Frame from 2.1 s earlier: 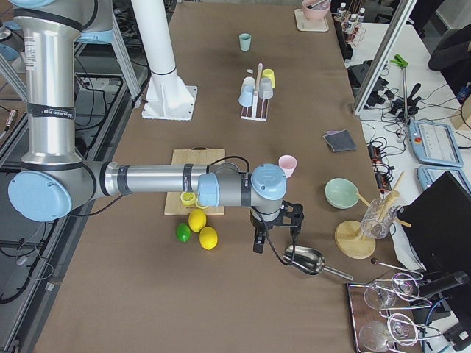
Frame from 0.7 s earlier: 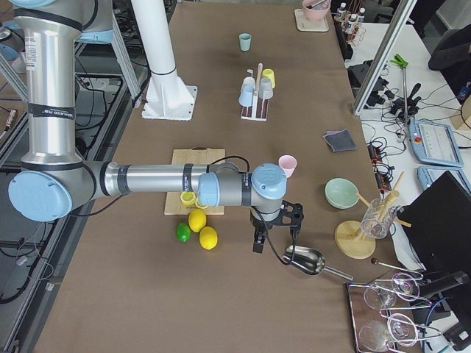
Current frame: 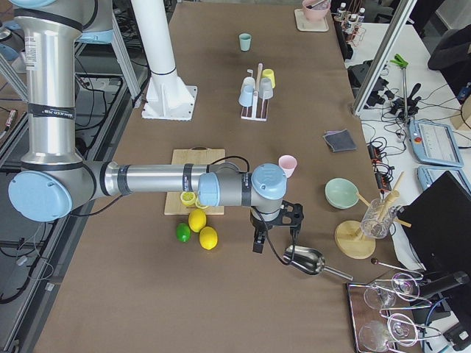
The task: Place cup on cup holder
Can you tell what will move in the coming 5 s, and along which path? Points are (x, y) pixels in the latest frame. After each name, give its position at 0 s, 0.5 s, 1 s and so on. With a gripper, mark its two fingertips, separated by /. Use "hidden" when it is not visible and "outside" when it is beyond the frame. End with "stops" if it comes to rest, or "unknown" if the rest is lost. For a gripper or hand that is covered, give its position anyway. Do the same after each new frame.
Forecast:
robot's left gripper: outside outside outside outside outside outside outside/(270, 4) (275, 10)/(274, 18) (273, 14)/(270, 23) (269, 21)/(266, 29) (266, 30)/(263, 38)
robot's right gripper: (263, 222)/(259, 247) (264, 222)/(259, 247) (265, 221)/(260, 246) (266, 215)/(262, 241) (277, 199)/(275, 222) (286, 173)/(286, 194) (293, 156)/(295, 174) (304, 151)/(306, 168) (301, 150)/(305, 167) (296, 153)/(300, 170) (295, 156)/(300, 173)

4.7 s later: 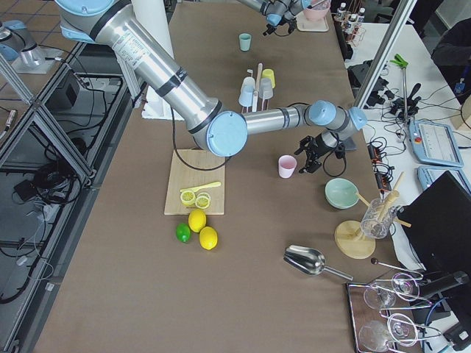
robot's left gripper: (267, 26)/(264, 33) (265, 32)/(262, 39) (259, 37)/(256, 44) (255, 38)/(252, 46) (252, 37)/(248, 45) stops
robot's right gripper: (295, 155)/(299, 172) (297, 156)/(302, 172) (298, 157)/(302, 173) (295, 160)/(300, 176) (293, 161)/(298, 178) (291, 160)/(296, 175) (287, 158)/(292, 174) (287, 159)/(293, 175) (286, 161)/(292, 177) stops

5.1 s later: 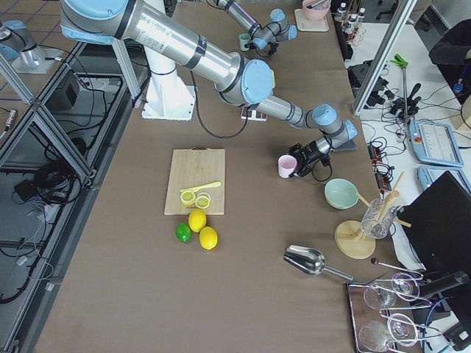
pink cup: (287, 166) (287, 166) (287, 166) (286, 165) (286, 162) (289, 158) (301, 148) (312, 137) (322, 115) (316, 107) (301, 105)
mint green cup: (245, 42) (245, 42) (245, 42) (245, 42) (245, 41) (246, 41) (253, 41) (261, 41) (277, 44) (283, 42) (286, 38)
robot's left gripper: (249, 38)/(245, 45) (249, 37)/(244, 45) (248, 37)/(243, 45) (247, 37)/(243, 44) (247, 38)/(243, 44) (246, 38)/(243, 44) (251, 37)/(247, 42) (263, 37)/(259, 41) (280, 42)/(274, 46) (291, 42)/(285, 46) (294, 36)/(288, 41)
robot's right gripper: (283, 161)/(289, 176) (281, 161)/(287, 176) (280, 162)/(286, 177) (280, 161)/(286, 176) (279, 163)/(283, 174) (282, 158)/(285, 168) (287, 152)/(291, 163) (306, 137)/(311, 149) (320, 116)/(325, 128) (314, 96)/(320, 107) (301, 98)/(307, 109)

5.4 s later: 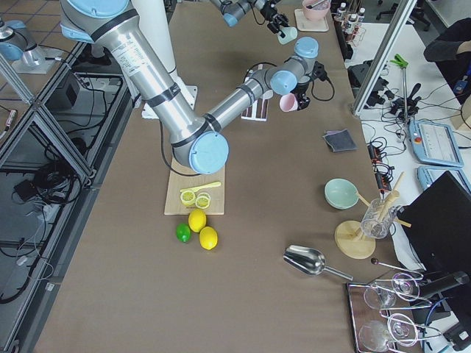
pink cup: (289, 103) (291, 98) (290, 92) (288, 88) (285, 84) (283, 82) (282, 79) (282, 79) (283, 79) (284, 79) (281, 76)
mint green cup: (288, 35) (278, 33) (269, 40) (259, 46) (250, 51) (252, 53) (254, 55) (254, 58) (254, 60) (254, 63) (251, 70)
robot's left gripper: (290, 32)/(284, 37) (281, 30)/(275, 34) (271, 35)/(267, 40) (261, 44)/(257, 49) (252, 49)/(248, 54) (252, 52)/(248, 57) (256, 51)/(252, 57) (257, 54)/(253, 60) (257, 56)/(253, 63) (256, 59)/(252, 65) (255, 59)/(251, 66)
robot's right gripper: (291, 99)/(299, 109) (291, 90)/(300, 99) (286, 86)/(297, 93) (280, 79)/(292, 86) (281, 77)/(293, 84) (283, 70)/(296, 77) (281, 70)/(292, 77) (276, 72)/(287, 79) (278, 72)/(289, 79) (280, 72)/(291, 79) (277, 69)/(289, 76)

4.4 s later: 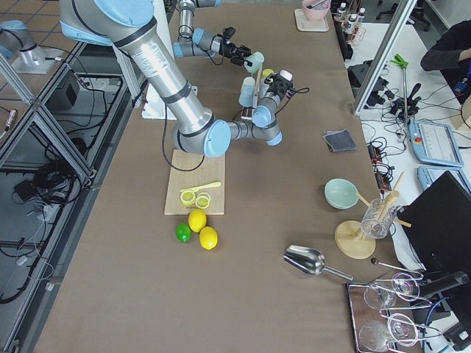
pink cup: (284, 79) (281, 76) (277, 75) (273, 75) (272, 76) (272, 77) (273, 79) stops
mint green cup: (254, 63) (251, 70) (249, 74) stops
robot's left gripper: (256, 58)/(252, 65) (256, 60)/(251, 66) (255, 57)/(249, 66) (259, 46)/(252, 53) (274, 34)/(267, 42) (285, 38)/(279, 47) (286, 34)/(284, 43) (283, 26)/(285, 34) (277, 8)/(280, 15) (268, 4)/(272, 9) (265, 0)/(266, 6)
robot's right gripper: (280, 72)/(291, 80) (278, 69)/(289, 77) (273, 67)/(284, 75) (267, 68)/(279, 75) (267, 70)/(279, 77) stops

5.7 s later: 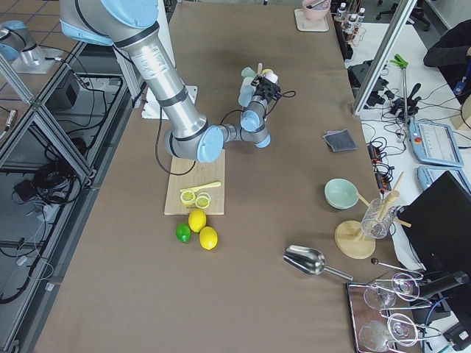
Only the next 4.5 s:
pink cup: (270, 82) hidden hidden hidden (266, 96) stops
robot's right gripper: (266, 74)/(277, 81) (266, 73)/(277, 81) (265, 72)/(280, 82) (271, 69)/(287, 79) (303, 62)/(319, 74) (315, 73)/(328, 87) (305, 98)/(315, 113) (295, 128)/(300, 144) (282, 177)/(286, 193) (258, 209)/(258, 232)

